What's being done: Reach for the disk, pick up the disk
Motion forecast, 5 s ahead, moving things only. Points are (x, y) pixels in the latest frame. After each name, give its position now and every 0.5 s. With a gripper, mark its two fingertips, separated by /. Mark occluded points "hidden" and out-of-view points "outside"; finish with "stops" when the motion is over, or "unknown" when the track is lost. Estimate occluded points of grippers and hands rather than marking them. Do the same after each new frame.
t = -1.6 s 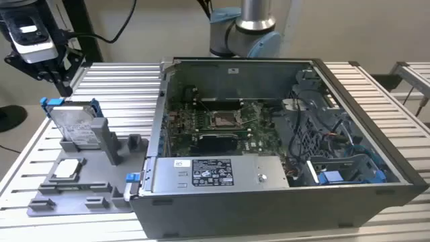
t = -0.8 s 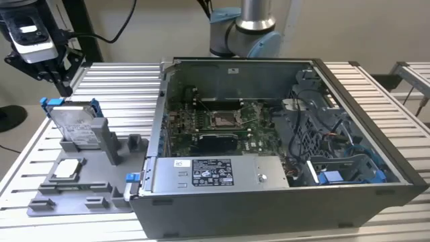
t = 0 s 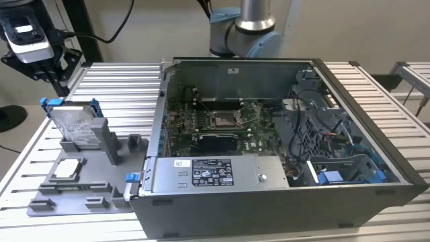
gripper: (66, 94)/(66, 94) (61, 95)/(61, 95) (55, 94)/(55, 94) (51, 94)/(51, 94) (48, 94)/(48, 94) stops

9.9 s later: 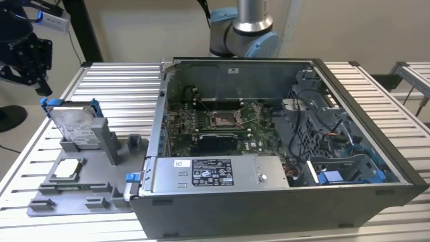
gripper: (47, 95)/(47, 95) (47, 95)/(47, 95) (47, 95)/(47, 95) (49, 95)/(49, 95) (49, 95)/(49, 95) (56, 78)/(35, 104) (56, 76)/(35, 104) (56, 76)/(35, 104) (57, 78)/(36, 105) (58, 79)/(37, 107) (59, 81)/(39, 109)

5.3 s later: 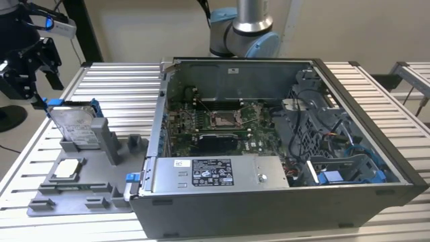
gripper: (60, 83)/(40, 111) (61, 86)/(41, 113) (61, 88)/(43, 115) (62, 89)/(45, 116) (64, 90)/(47, 117) (67, 90)/(50, 117) (69, 92)/(53, 118) (69, 95)/(54, 121) (70, 97)/(54, 123) (70, 99)/(55, 126) (71, 101)/(56, 128)

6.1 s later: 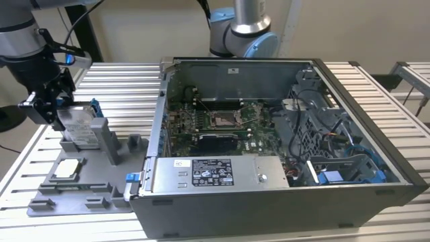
gripper: (74, 106)/(59, 132) (74, 107)/(60, 134) (74, 108)/(60, 134) (75, 108)/(60, 134) (70, 123)/(70, 125) stops

